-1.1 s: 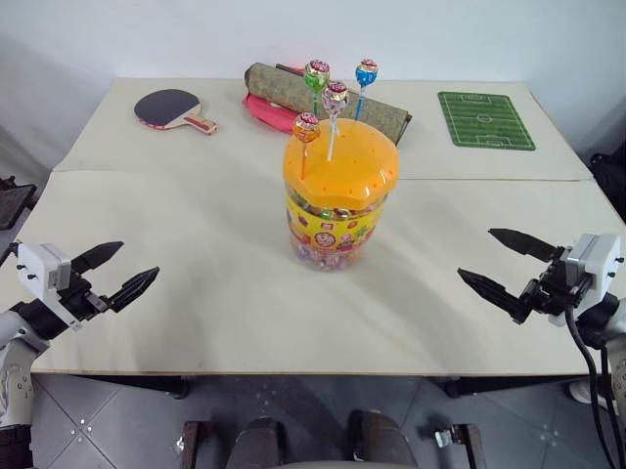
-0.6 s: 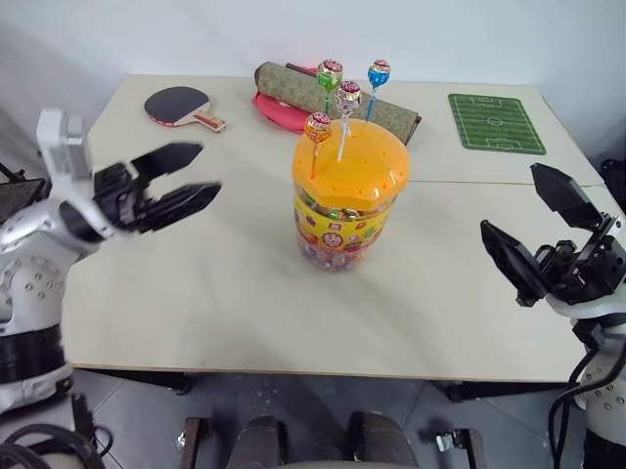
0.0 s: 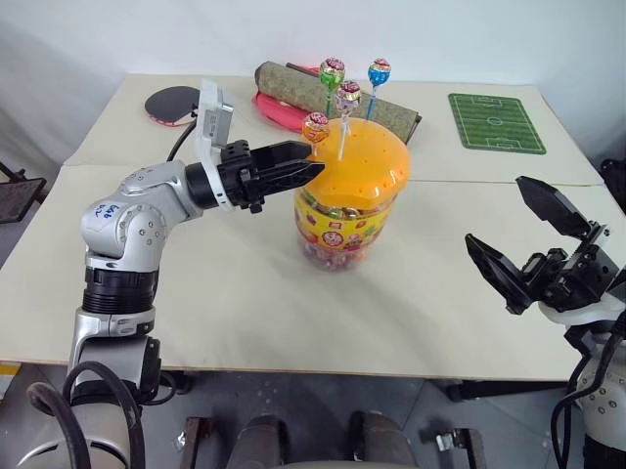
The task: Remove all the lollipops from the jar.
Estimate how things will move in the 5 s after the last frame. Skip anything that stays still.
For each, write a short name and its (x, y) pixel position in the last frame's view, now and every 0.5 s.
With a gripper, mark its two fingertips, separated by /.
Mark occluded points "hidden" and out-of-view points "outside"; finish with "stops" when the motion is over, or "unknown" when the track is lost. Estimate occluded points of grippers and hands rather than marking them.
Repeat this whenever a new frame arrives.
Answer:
orange lollipop: (315, 143) (242, 196) (150, 262) (141, 274) (158, 265) (175, 257) (178, 256) (172, 258) (178, 255) stops
green lollipop: (331, 88) (328, 89) (327, 90) (323, 89) (326, 89) (328, 88) (308, 55) (218, 151) (204, 282) (218, 290) (217, 290)
left gripper: (312, 148)/(325, 166) (243, 203)/(251, 212) (155, 269)/(159, 272) (177, 246)/(182, 252) (245, 181)/(253, 193) (312, 117)/(324, 135) (313, 70)/(320, 74) (223, 159)/(227, 162) (197, 257)/(202, 267) (221, 188)/(234, 218) (325, 114)/(343, 151)
right gripper: (516, 178)/(467, 234) (476, 200)/(444, 260) (425, 228)/(416, 293) (438, 219)/(423, 281) (473, 194)/(443, 254) (508, 169)/(462, 226) (506, 165)/(459, 223) (437, 202)/(420, 267) (431, 228)/(423, 290) (482, 204)/(457, 266) (532, 179)/(487, 240)

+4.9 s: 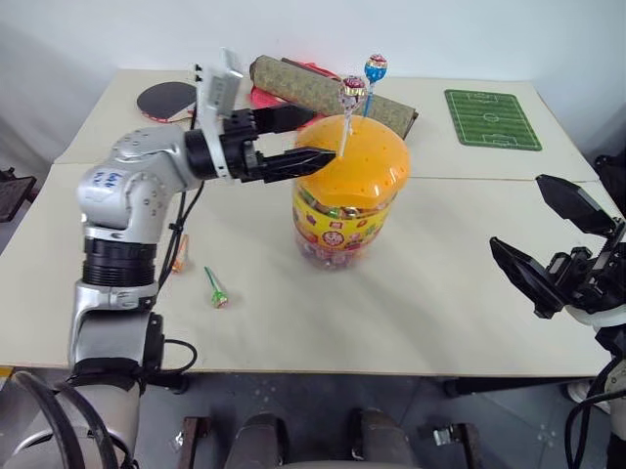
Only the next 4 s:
orange lollipop: (177, 255) (180, 255) (172, 257) (174, 257) (177, 256) (167, 261) (155, 266) stops
green lollipop: (216, 290) (221, 288) (214, 290) (216, 291) (217, 290) (209, 293) (200, 298) stops
pale purple lollipop with white stick: (349, 112) (353, 111) (261, 65) (175, 262) (181, 293) (171, 294) (159, 300) stops
blue lollipop: (373, 83) (377, 83) (365, 82) (371, 82) (375, 83) (360, 80) (342, 80) (356, 56) (493, 210)
left gripper: (317, 113)/(336, 154) (359, 117)/(368, 138) (280, 61)/(286, 65) (186, 265)/(190, 268) (185, 276)/(192, 284) (173, 189)/(193, 226) (179, 149)/(197, 186) (184, 149)/(198, 192) (233, 222)/(236, 273)
right gripper: (536, 177)/(491, 237) (516, 186)/(472, 250) (465, 179)/(434, 256) (404, 225)/(405, 293) (406, 204)/(401, 261) (425, 66)/(398, 97) (342, 81)/(317, 98) (345, 59)/(338, 63) (489, 213)/(484, 216)

